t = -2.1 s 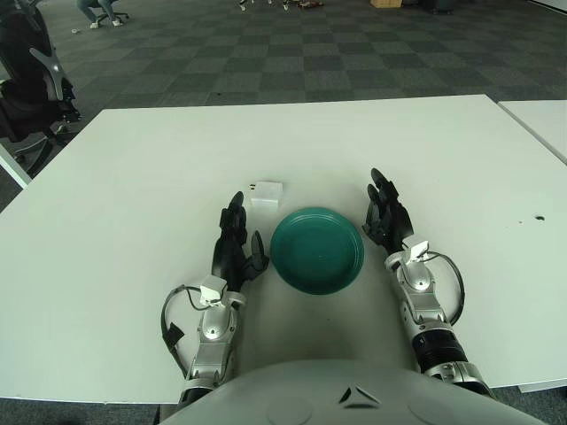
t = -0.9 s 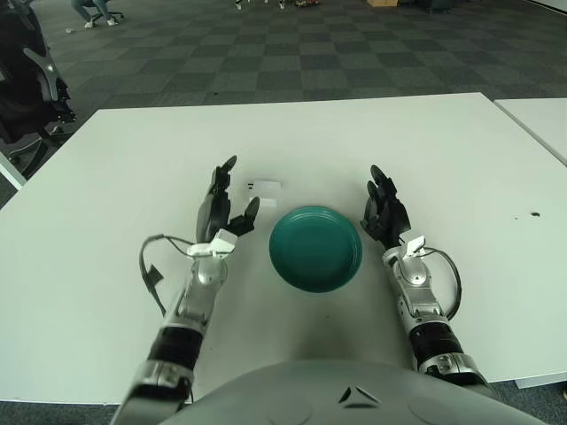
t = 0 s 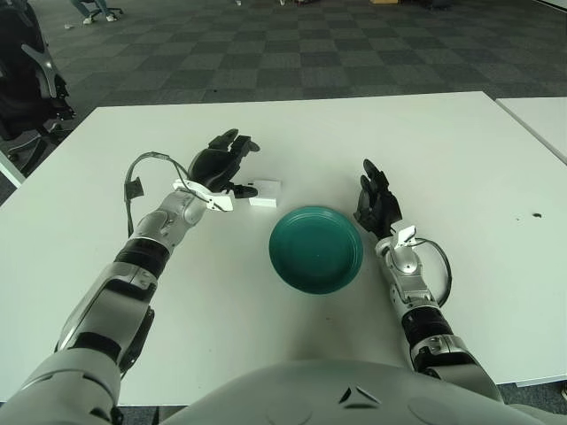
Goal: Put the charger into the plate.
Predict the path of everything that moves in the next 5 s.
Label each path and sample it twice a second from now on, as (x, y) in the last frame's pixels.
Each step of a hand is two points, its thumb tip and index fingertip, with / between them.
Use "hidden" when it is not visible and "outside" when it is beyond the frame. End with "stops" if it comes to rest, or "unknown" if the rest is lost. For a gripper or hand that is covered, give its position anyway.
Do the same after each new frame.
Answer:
left robot hand: (256, 192)/(258, 149) (253, 199)/(260, 160) (253, 203)/(263, 167) (257, 206)/(269, 170) (263, 210)/(276, 174) (268, 213)/(281, 179) (271, 216)/(283, 182) (272, 215)/(281, 182) (269, 210)/(275, 180) (263, 204)/(270, 175) (261, 203)/(271, 175)

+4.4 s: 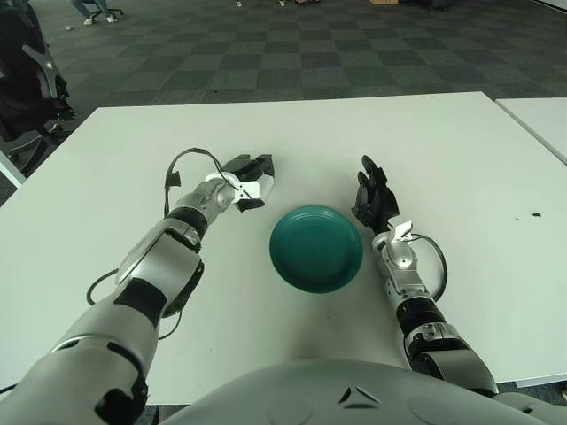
white charger: (259, 186) (259, 185) (259, 185) (253, 170) (272, 154) (285, 177) (298, 194) (305, 209) (307, 223) (308, 237) (308, 249)
left robot hand: (263, 204)/(270, 175) (261, 203)/(271, 175) (260, 203)/(272, 174) (252, 190)/(268, 162) (269, 173)/(288, 145) (280, 196)/(303, 170) (290, 213)/(319, 191) (293, 227)/(327, 208) (293, 239)/(330, 225) (292, 250)/(332, 241) (291, 260)/(332, 256)

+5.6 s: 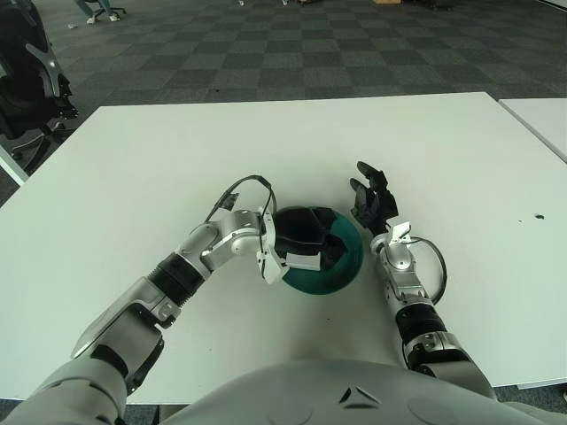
white charger: (304, 257) (307, 259) (315, 264) stops
left robot hand: (289, 265)/(326, 266) (291, 268)/(330, 267) (299, 282)/(346, 260) (297, 292)/(350, 257) (300, 280)/(358, 237) (312, 252)/(362, 196) (313, 225)/(341, 150) (298, 205)/(307, 133) (266, 201)/(260, 138) (228, 217)/(211, 166) (220, 222)/(200, 175)
right robot hand: (360, 187)/(358, 163) (361, 176)/(349, 164) (361, 174)/(351, 163) (339, 194)/(344, 171) (361, 207)/(365, 188) (355, 219)/(352, 206) (350, 214)/(346, 196) (353, 200)/(352, 175) (359, 188)/(361, 160) (373, 180)/(374, 156) (383, 178)/(384, 155)

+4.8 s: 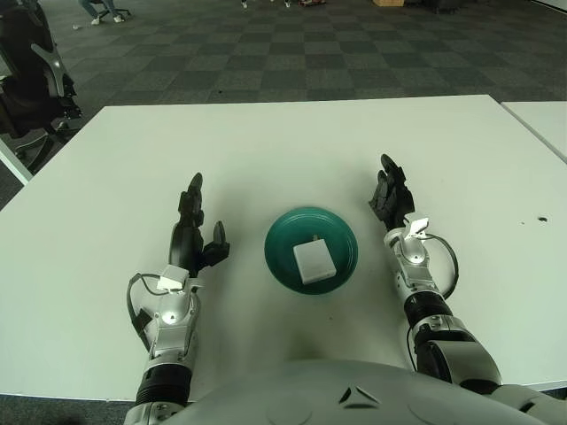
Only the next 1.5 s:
left robot hand: (220, 221)/(199, 174) (222, 222)/(201, 176) (235, 228)/(217, 182) (251, 235)/(237, 189)
right robot hand: (382, 177)/(383, 155) (385, 180)/(387, 155) (388, 183)/(390, 156) (390, 186)/(392, 158)

